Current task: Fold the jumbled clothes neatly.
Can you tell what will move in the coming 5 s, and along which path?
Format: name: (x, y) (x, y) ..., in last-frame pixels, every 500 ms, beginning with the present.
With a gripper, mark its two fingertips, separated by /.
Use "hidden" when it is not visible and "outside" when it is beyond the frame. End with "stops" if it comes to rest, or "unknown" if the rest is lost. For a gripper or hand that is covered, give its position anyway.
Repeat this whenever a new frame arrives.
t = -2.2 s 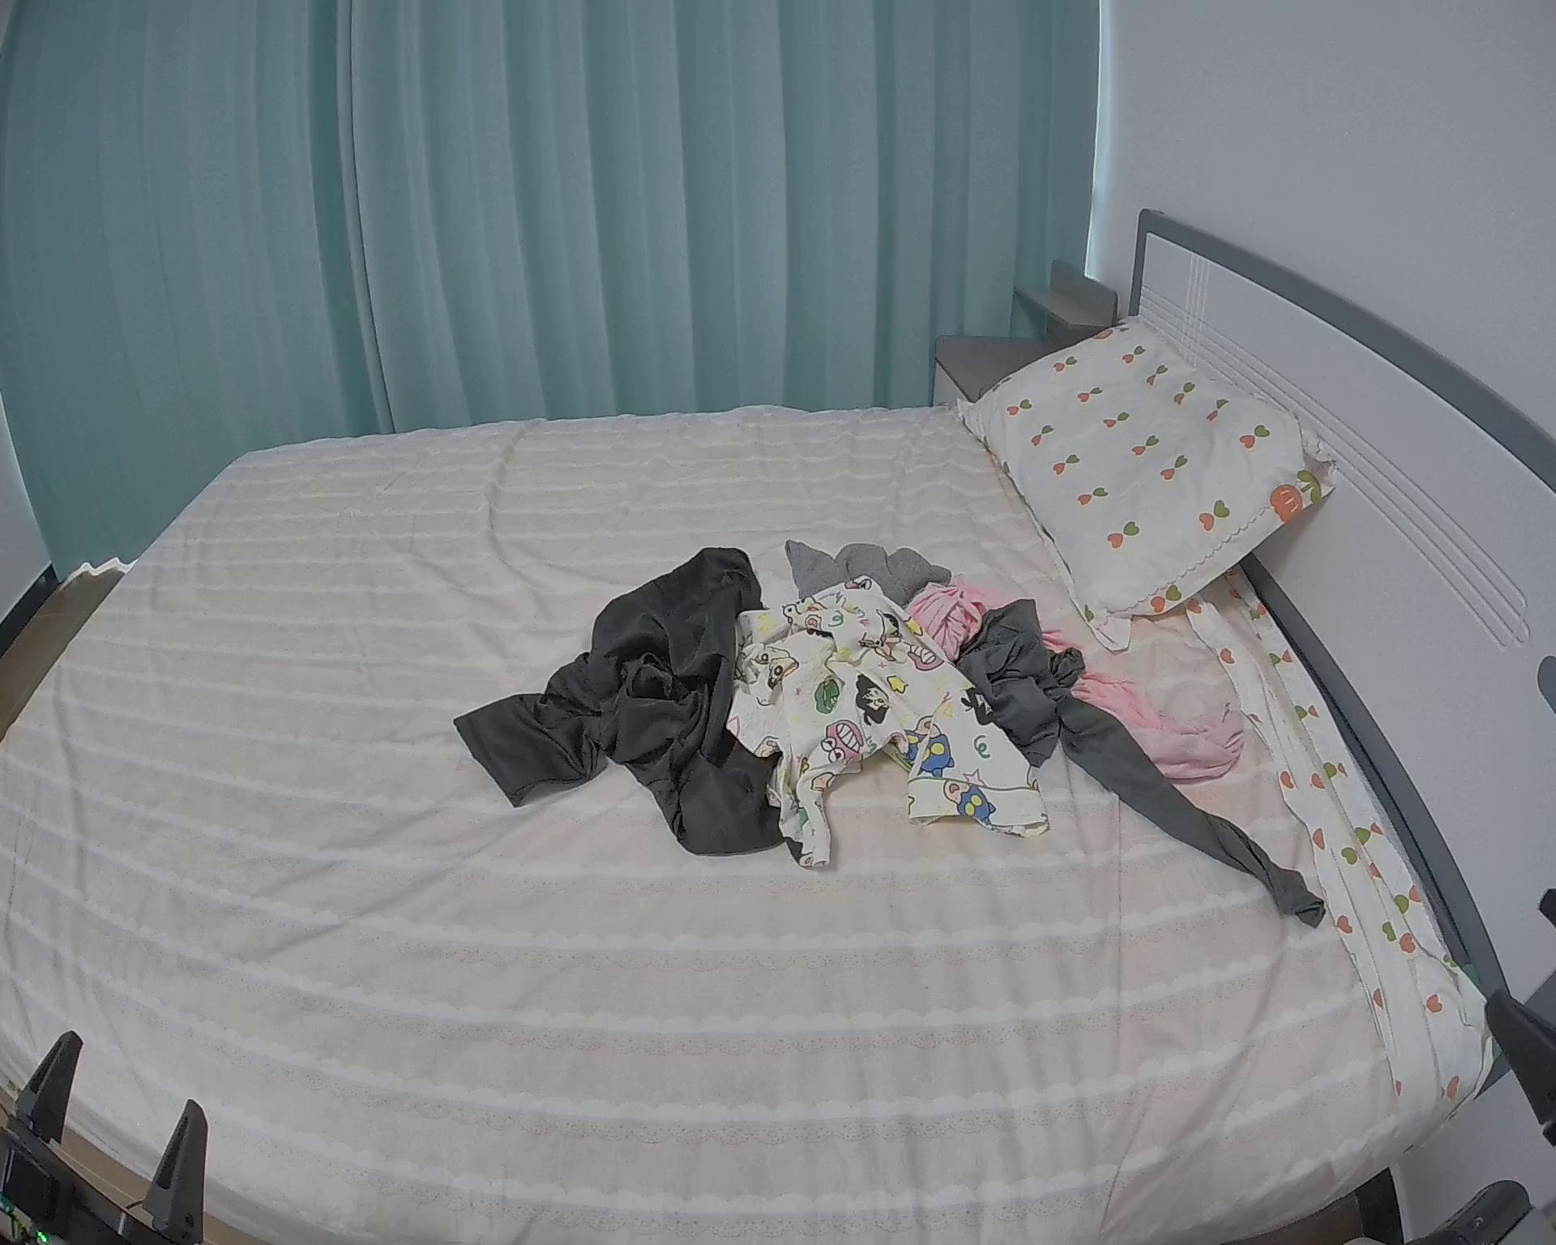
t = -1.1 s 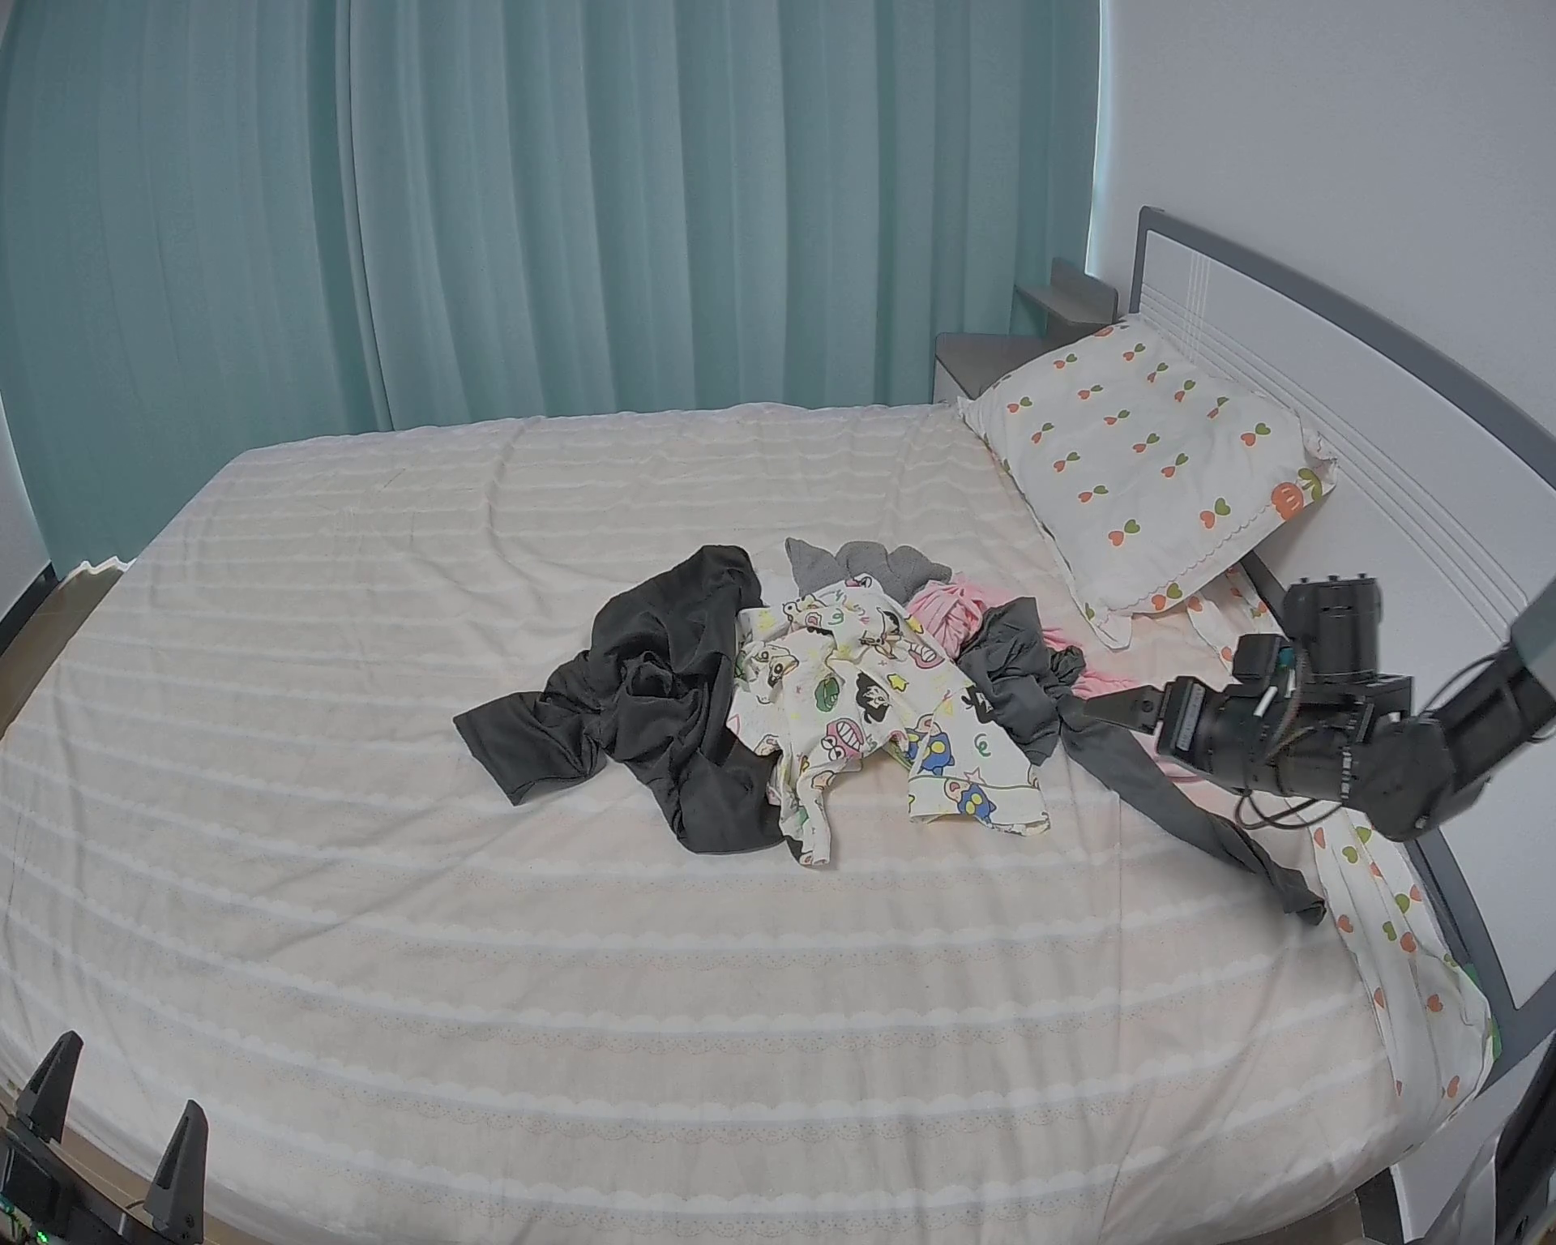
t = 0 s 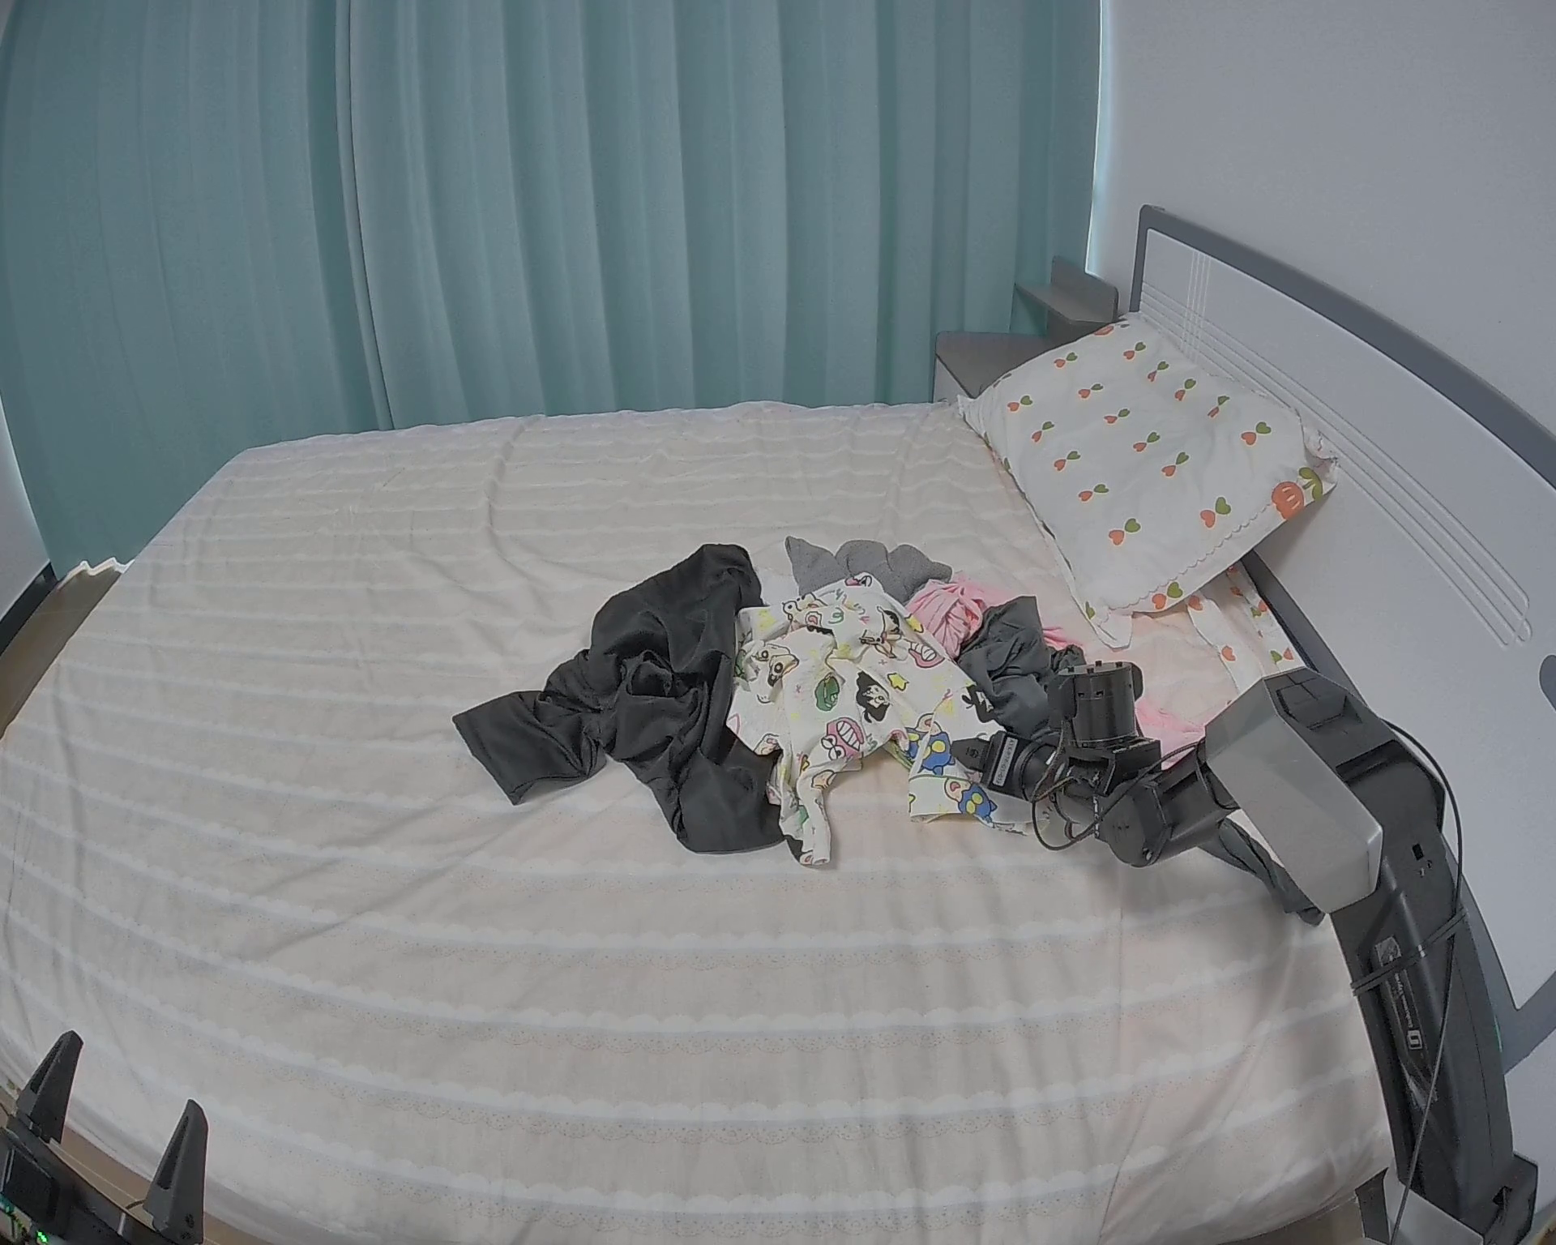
white cartoon-print shirt: (870, 705) (867, 704) (864, 703) (864, 709) (870, 723) (886, 753) (898, 784) (891, 781) (875, 734) stops
robot's left gripper: (81, 1039)/(194, 1104) (80, 1039)/(194, 1104) (81, 1039)/(194, 1105) (80, 1039)/(194, 1105) (81, 1039)/(194, 1105) (74, 1029)/(187, 1094) (136, 889)/(225, 983) (473, 942)/(582, 1053) (622, 962)/(726, 1050) (652, 991)/(766, 1032) (681, 930)/(800, 953)
robot's right gripper: (961, 747)/(1040, 771) (930, 763)/(1011, 784) (942, 784)/(949, 785) (961, 813)/(966, 814) (1012, 848)/(1017, 849) (1037, 832)/(1042, 832) (998, 781)/(1003, 780) (902, 553)/(908, 555) (876, 430)/(882, 436) (864, 428)/(870, 434) (864, 436)/(870, 441)

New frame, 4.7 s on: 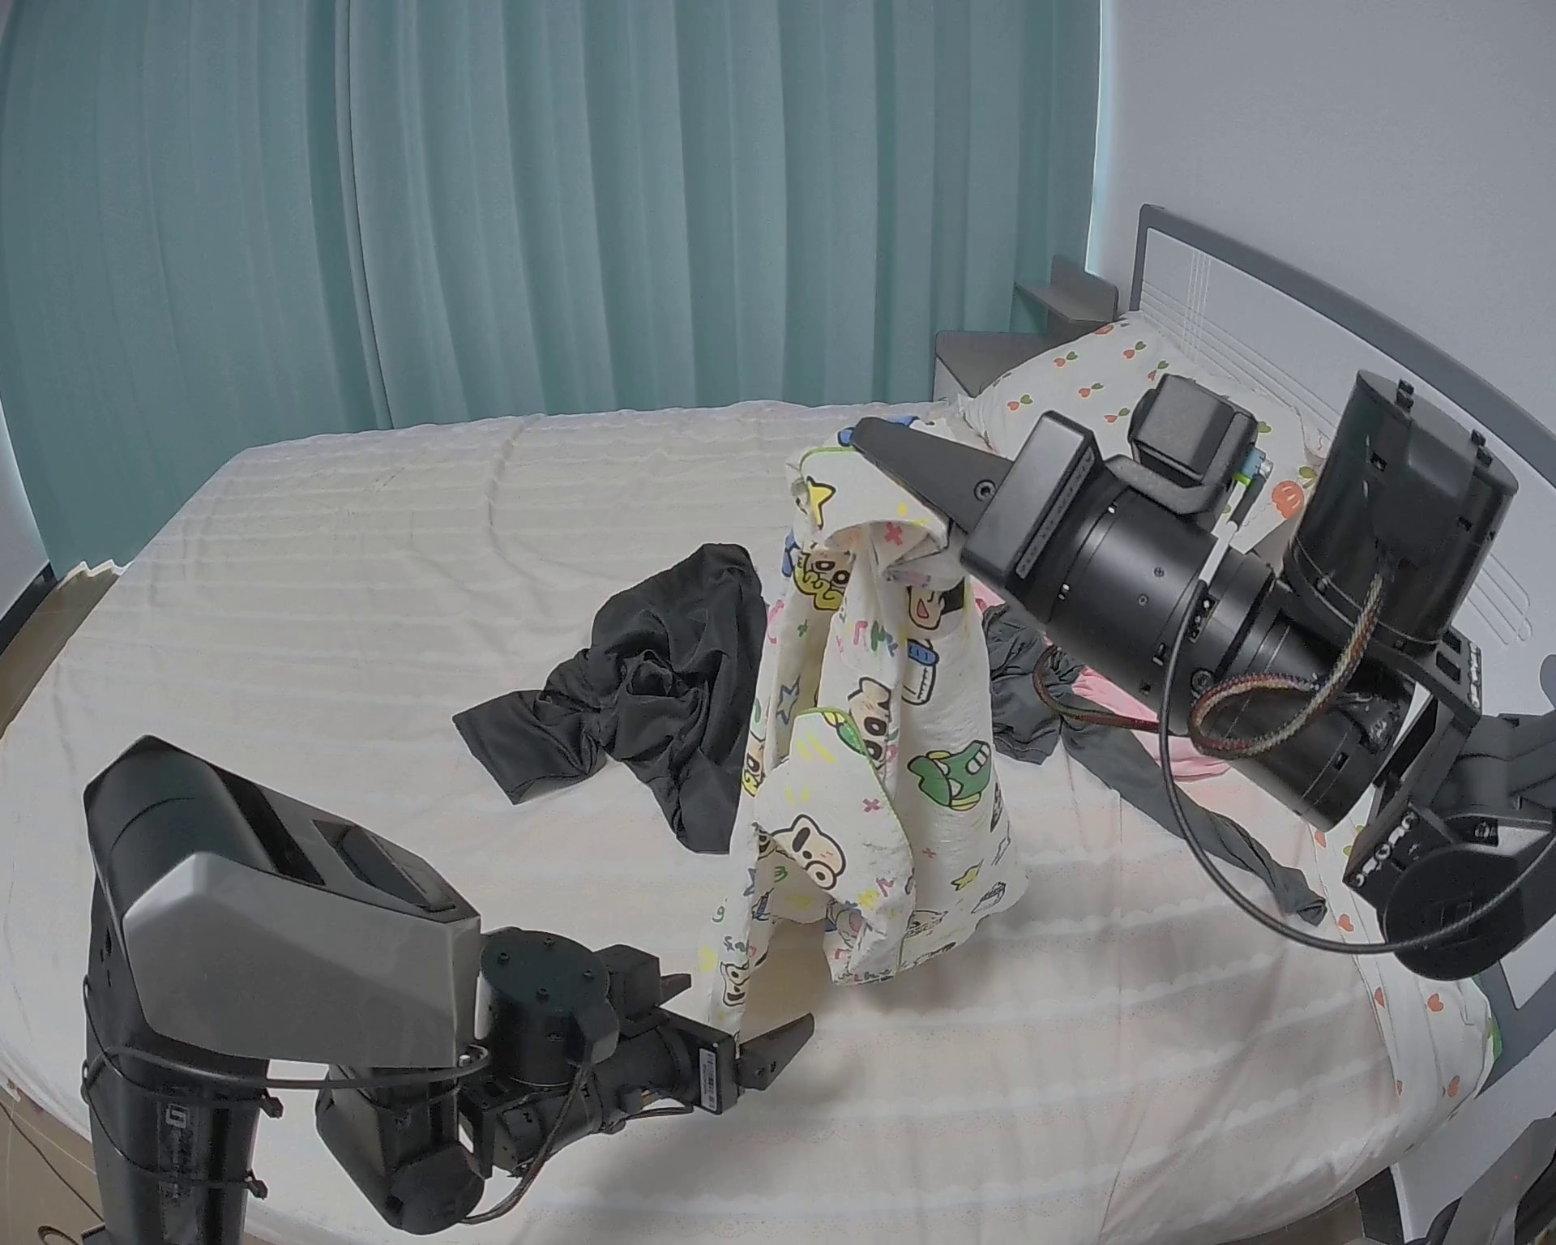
white cartoon-print shirt: (870, 725) (881, 733) (917, 767) (916, 784) (842, 747) (805, 720) (804, 748) stops
robot's left gripper: (688, 974)/(805, 1011) (703, 944)/(763, 956) (678, 904)/(683, 904) (544, 679)/(549, 676) (411, 555)/(416, 551) (343, 505)/(348, 501) (376, 562)/(381, 558) (379, 567)/(384, 563) (387, 581)/(392, 577) (386, 582)/(391, 578) (366, 564)/(371, 560)
robot's right gripper: (864, 433)/(870, 439) (881, 438)/(887, 443) (998, 502)/(1003, 508) (1161, 581)/(1165, 585) (1199, 562)/(1203, 565) (1244, 465)/(1247, 469) (1222, 504)/(1226, 508) (1214, 519)/(1217, 522) stops

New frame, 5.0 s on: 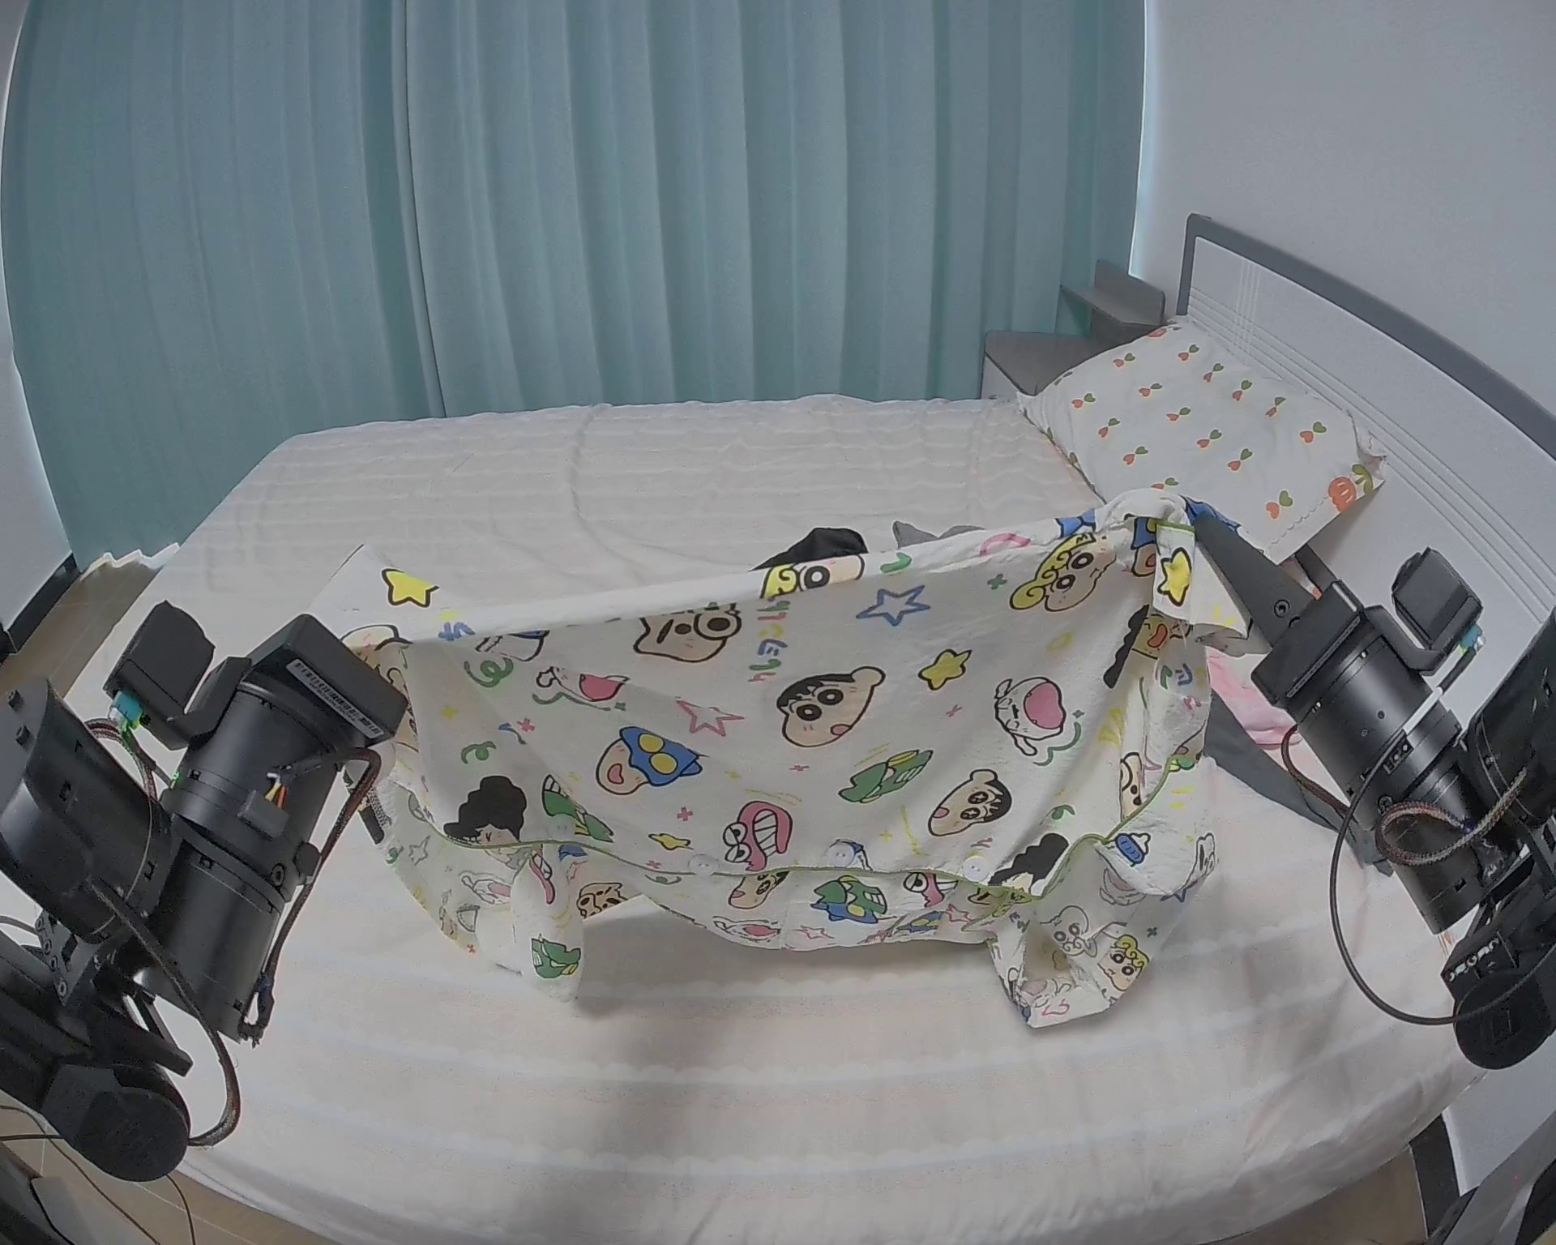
white cartoon-print shirt: (810, 751) (806, 762) (803, 771) (804, 771) (805, 771) (810, 779) (814, 775) (817, 758) (821, 766) (843, 788) (866, 790)
robot's left gripper: (366, 564)/(371, 560) (361, 566)/(366, 562) (359, 567)/(364, 564) (358, 567)/(363, 563) (358, 567)/(363, 563) (359, 570)/(364, 567) (365, 586)/(370, 583) (335, 566)/(340, 563) (276, 533)/(281, 530) (289, 576)/(295, 574) (269, 603)/(275, 602)
robot's right gripper: (1204, 524)/(1208, 528) (1192, 539)/(1196, 542) (1189, 538)/(1193, 541) (1188, 536)/(1192, 540) (1193, 530)/(1197, 534) (1198, 528)/(1201, 532) (1201, 535)/(1204, 538) (1252, 487)/(1254, 490) (1342, 445)/(1342, 448) (1364, 534)/(1363, 534) (1459, 484)/(1455, 485)

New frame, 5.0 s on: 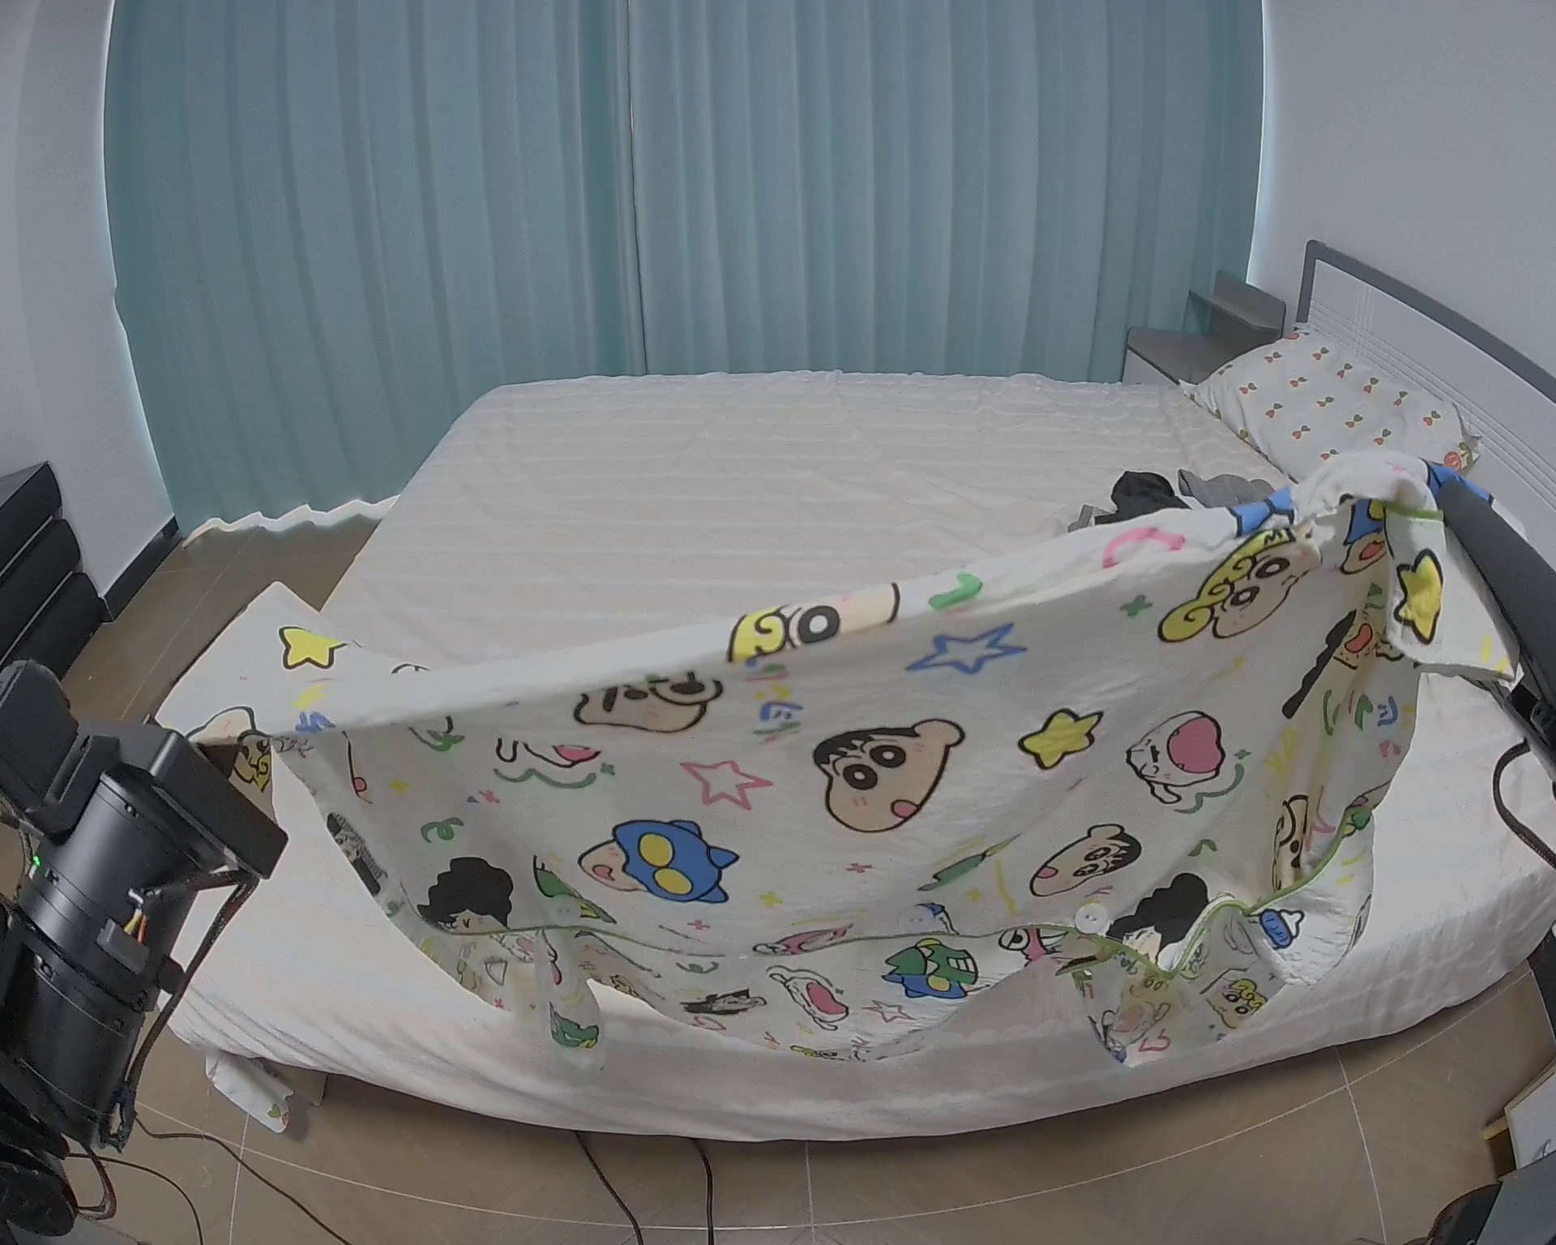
white cartoon-print shirt: (866, 790) (870, 863) (912, 883) (888, 889) (865, 895) (844, 904) (834, 925) (824, 947) stops
robot's left gripper: (269, 603)/(275, 602) (281, 628)/(287, 627) (367, 724)/(373, 724) (431, 699)/(438, 698) (484, 645)/(490, 643) (538, 669)/(543, 668) (545, 730)/(565, 727) (488, 723)/(580, 699) (431, 739)/(517, 714) (418, 779)/(505, 752) (410, 798)/(499, 762)
robot's right gripper: (1459, 484)/(1455, 485) (1475, 479)/(1470, 481) (1327, 549)/(1329, 551) (1251, 565)/(1255, 567) (1155, 506)/(1160, 508) (1078, 559)/(1083, 561) (1011, 654)/(1044, 663) (984, 620)/(1044, 677) (1038, 635)/(1084, 705) (1082, 630)/(1123, 706) (1103, 669)/(1149, 745)

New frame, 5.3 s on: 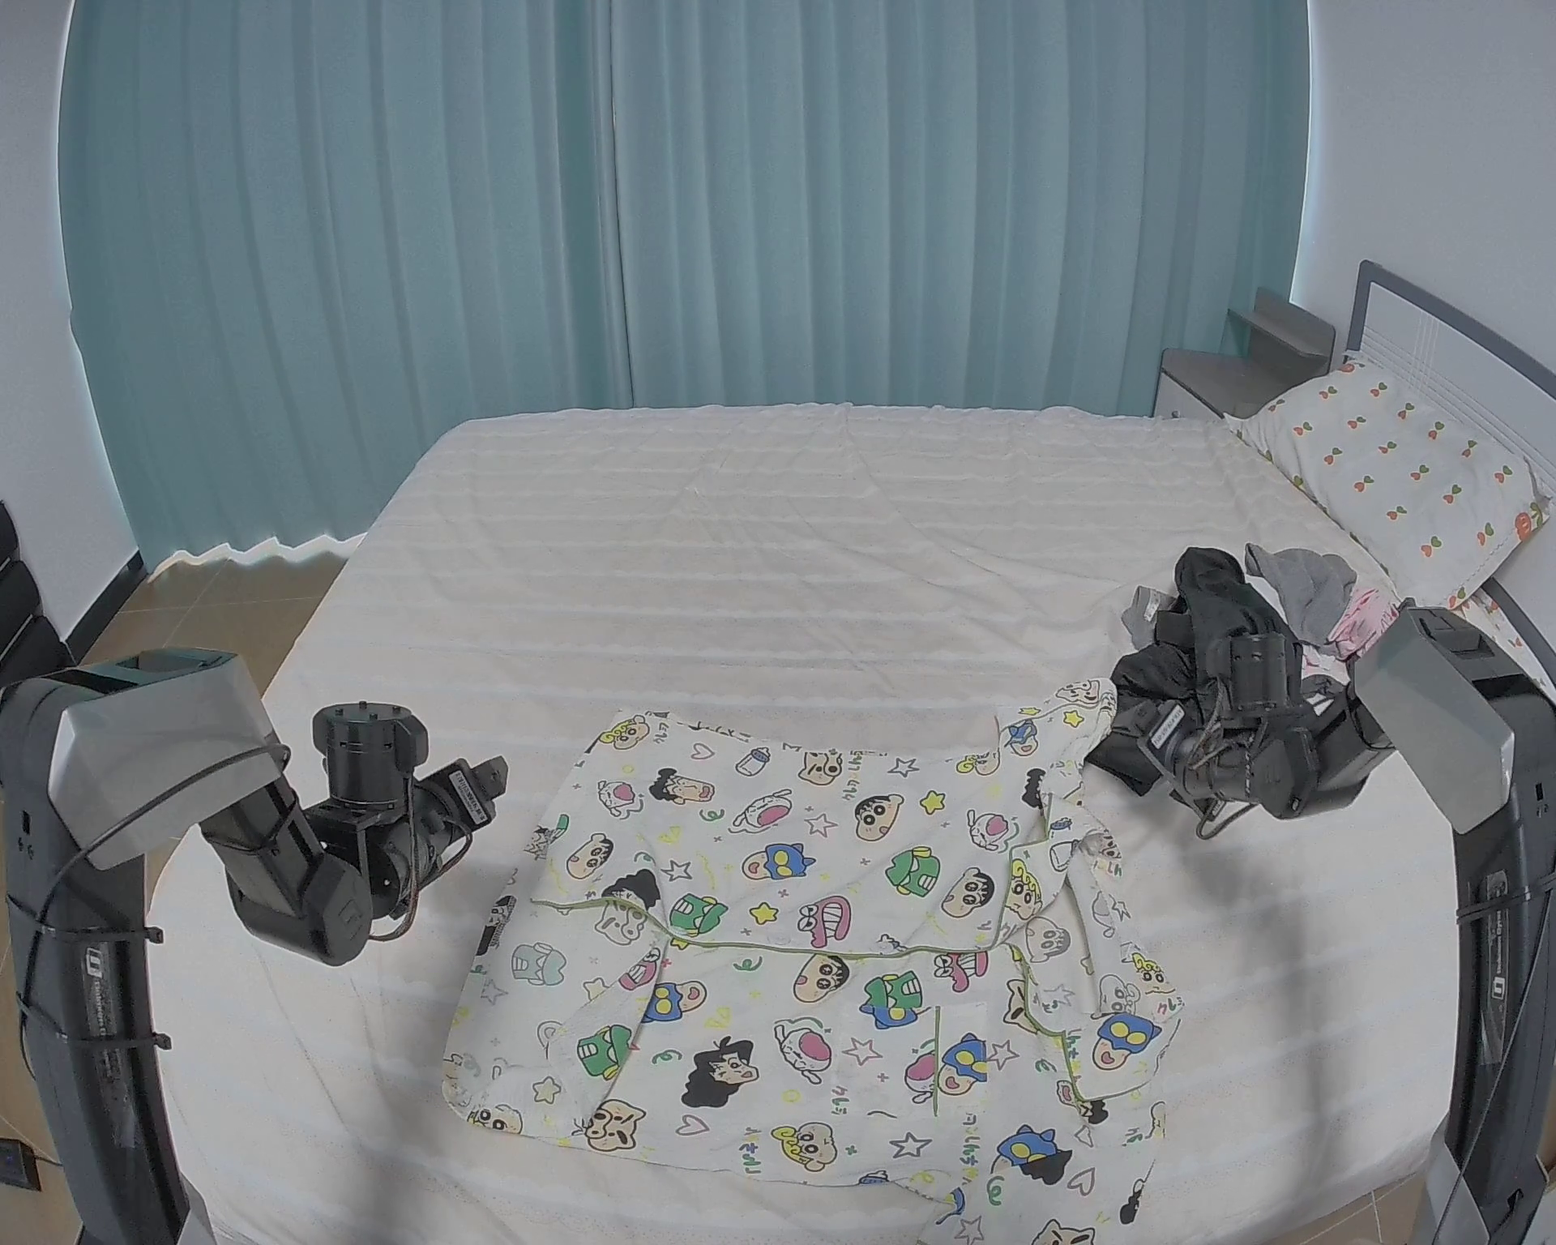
robot's left gripper: (412, 814)/(497, 766) (440, 847)/(506, 763) (446, 882)/(506, 792) (450, 897)/(512, 810) (451, 902)/(513, 815) (452, 903)/(514, 816) (445, 900)/(507, 814) (445, 904)/(508, 818) (446, 904)/(509, 819) (447, 908)/(511, 823) (449, 916)/(513, 831)
robot's right gripper: (1122, 739)/(1179, 800) (1139, 912)/(1208, 927) (1120, 947)/(1186, 958) (1123, 965)/(1188, 986) (1142, 976)/(1158, 981) (1167, 957)/(1170, 958) (1219, 940)/(1221, 941) (1245, 960)/(1248, 961) (1209, 959)/(1264, 966) (1199, 881)/(1259, 902) (1162, 872)/(1221, 890)

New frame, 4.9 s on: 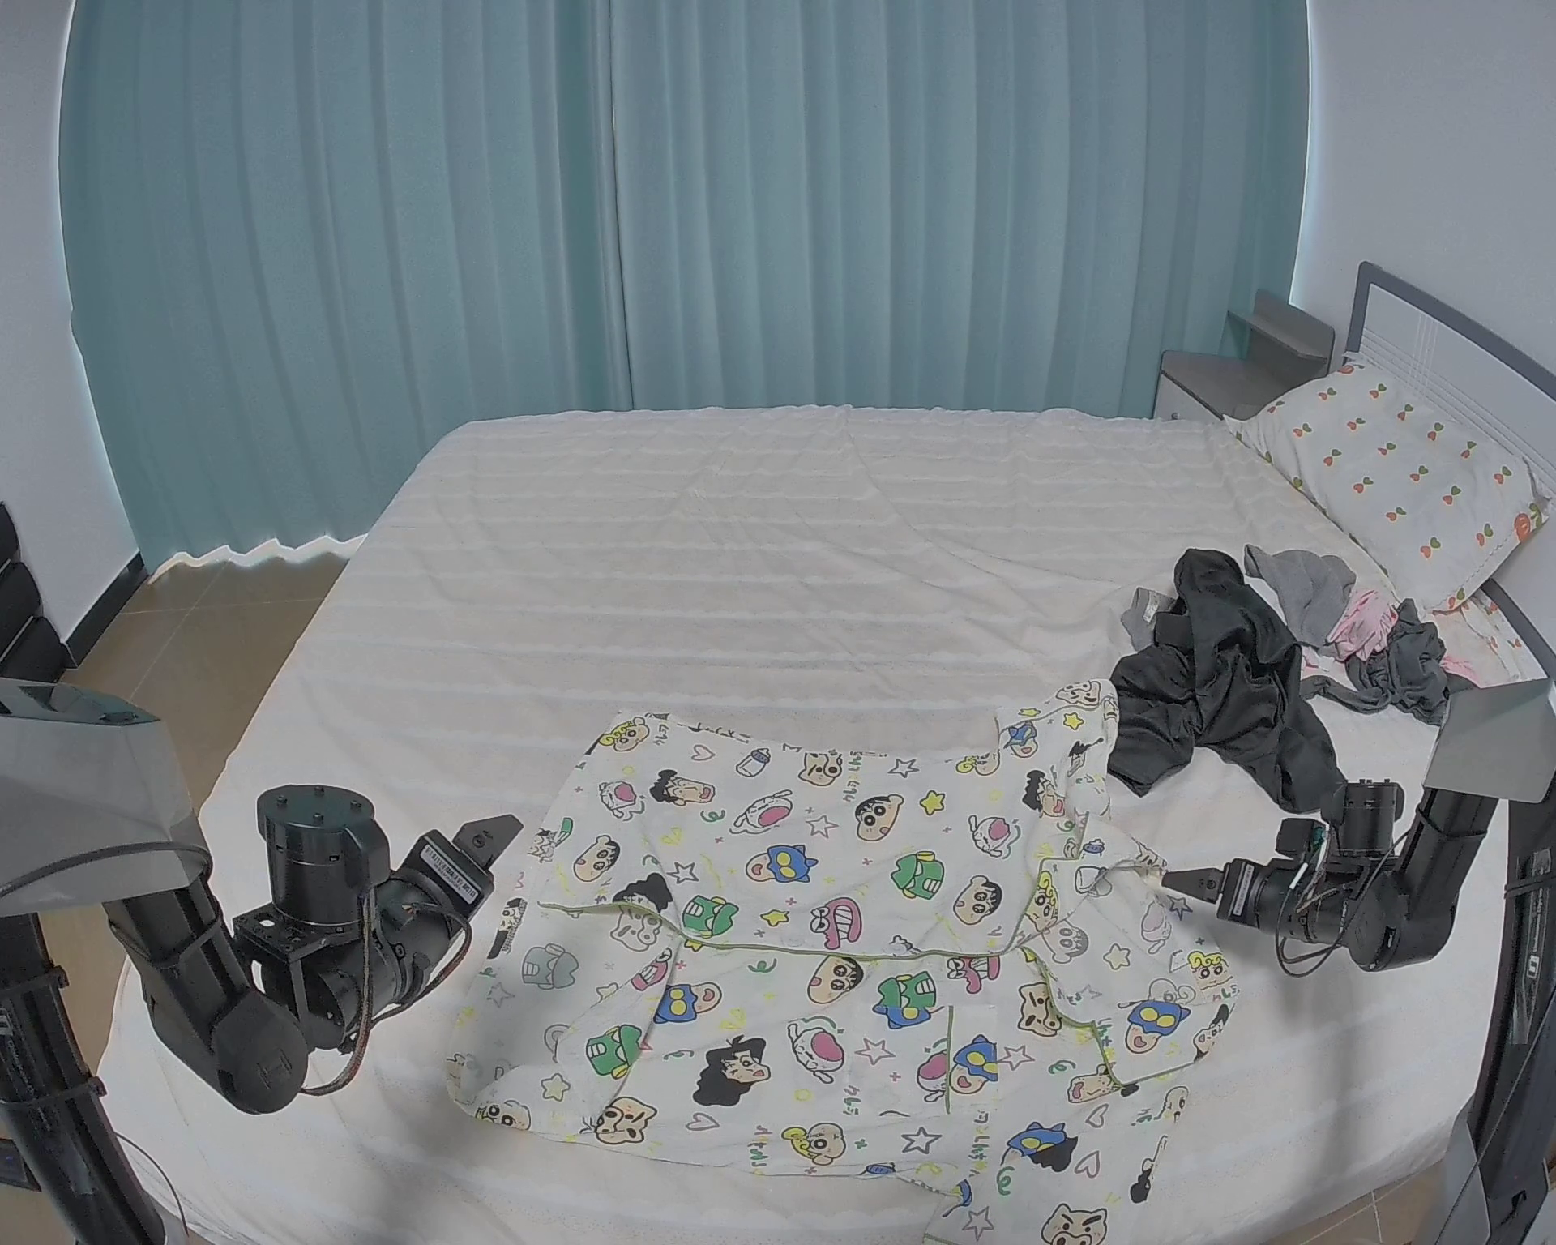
robot's left gripper: (448, 914)/(512, 830) (450, 920)/(515, 836) (451, 920)/(515, 837) (451, 921)/(515, 837) (450, 921)/(515, 837) (451, 922)/(516, 839) (450, 923)/(514, 840) (449, 909)/(514, 830) (503, 988)/(575, 920) (535, 1051)/(621, 997) (541, 1055)/(629, 1003)
robot's right gripper: (1166, 875)/(1225, 894) (1167, 878)/(1189, 883) (1183, 870)/(1186, 871) (1149, 866)/(1204, 875) (1124, 861)/(1181, 867) (1155, 855)/(1158, 855) (1197, 844)/(1200, 845) (1210, 847)/(1213, 847) (1187, 828)/(1245, 842) (1176, 809)/(1242, 841) (1187, 832)/(1249, 866)

